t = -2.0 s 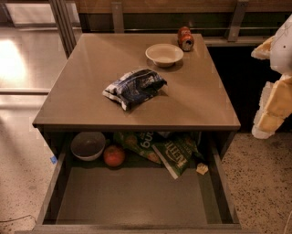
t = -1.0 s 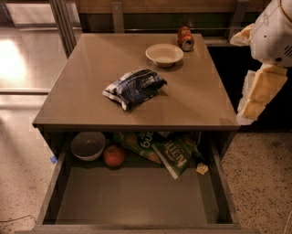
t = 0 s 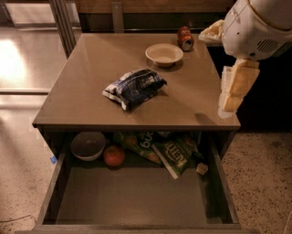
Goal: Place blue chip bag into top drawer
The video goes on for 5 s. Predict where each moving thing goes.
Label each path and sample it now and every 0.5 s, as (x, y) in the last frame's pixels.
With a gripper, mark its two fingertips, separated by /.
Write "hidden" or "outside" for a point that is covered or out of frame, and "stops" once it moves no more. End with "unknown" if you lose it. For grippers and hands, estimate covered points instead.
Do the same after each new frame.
robot gripper: (199, 37)/(224, 115) (187, 36)/(208, 105) (171, 35)/(191, 95) (167, 34)/(188, 93) (157, 32)/(178, 88) (146, 33)/(170, 87) (141, 40)/(165, 92) (133, 49)/(158, 97) (127, 55)/(153, 101) (116, 54)/(143, 98) (115, 56)/(142, 100)

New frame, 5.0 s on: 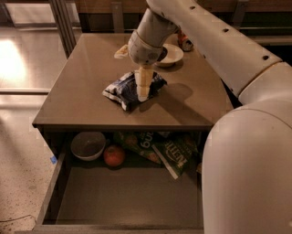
blue chip bag: (135, 89) (135, 89) (135, 89) (135, 89) (136, 90) (139, 90) (140, 90) (145, 85) (162, 70) (170, 63) (184, 60)
robot gripper: (115, 56)/(142, 100) (107, 69)/(137, 109) (106, 76)/(134, 112) (107, 82)/(134, 112) (110, 89)/(130, 110) (112, 92)/(129, 110) (113, 92)/(129, 110) (118, 87)/(131, 103) (131, 74)/(138, 84) (137, 66)/(145, 76) (148, 63)/(157, 74)

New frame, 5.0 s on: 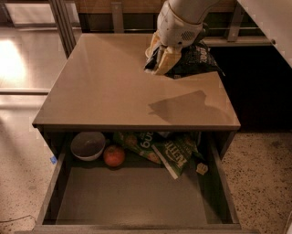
blue chip bag: (184, 60) (199, 69) (214, 91) (213, 92) (216, 103) (218, 121) (219, 139) (210, 143) (193, 152) (188, 155) (185, 159)
robot gripper: (148, 63)/(157, 74) (159, 72)/(168, 83) (171, 93)/(179, 103) (170, 93)/(179, 104) (173, 100)/(181, 112) (175, 117)/(183, 130) (176, 133)/(183, 147) (169, 138)/(177, 150) (156, 147)/(163, 159) (152, 152)/(159, 164) (150, 155)/(156, 167)

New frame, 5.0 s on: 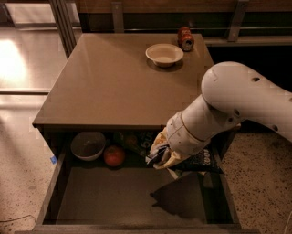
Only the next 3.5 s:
blue chip bag: (185, 159) (183, 172) (181, 179) (180, 183) (173, 192) (177, 196) stops
robot gripper: (150, 155)/(156, 167) (150, 168)/(156, 181) (149, 175)/(156, 189) (149, 179)/(155, 192) (144, 187)/(150, 200) (147, 192)/(153, 205) (149, 193)/(154, 206) (147, 190)/(156, 210)

